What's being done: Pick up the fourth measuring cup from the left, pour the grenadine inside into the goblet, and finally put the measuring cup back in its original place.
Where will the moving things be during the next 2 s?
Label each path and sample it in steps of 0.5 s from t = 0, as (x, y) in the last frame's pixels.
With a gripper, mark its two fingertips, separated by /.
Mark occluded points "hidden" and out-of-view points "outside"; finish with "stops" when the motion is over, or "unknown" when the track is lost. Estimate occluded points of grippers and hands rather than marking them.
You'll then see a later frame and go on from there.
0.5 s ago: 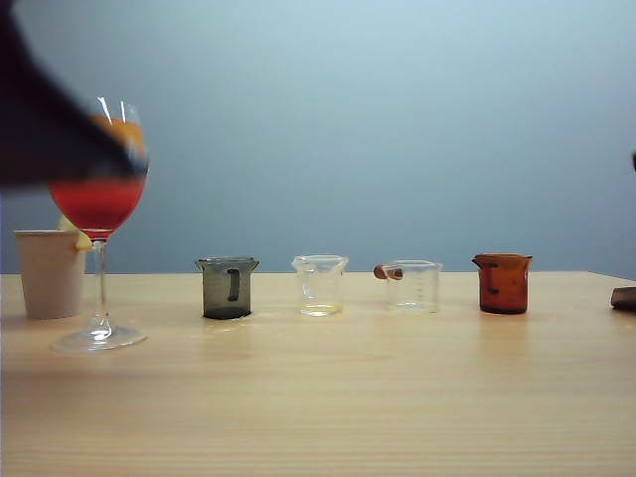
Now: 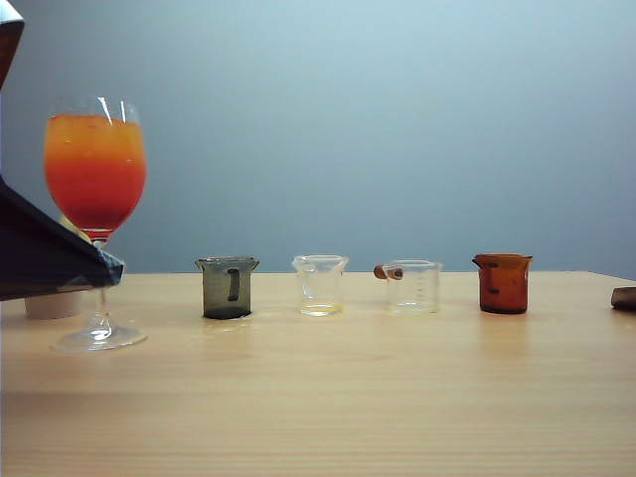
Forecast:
robot's left gripper: (138, 274)/(138, 274) (138, 274)/(138, 274) (37, 160)/(37, 160) outside outside

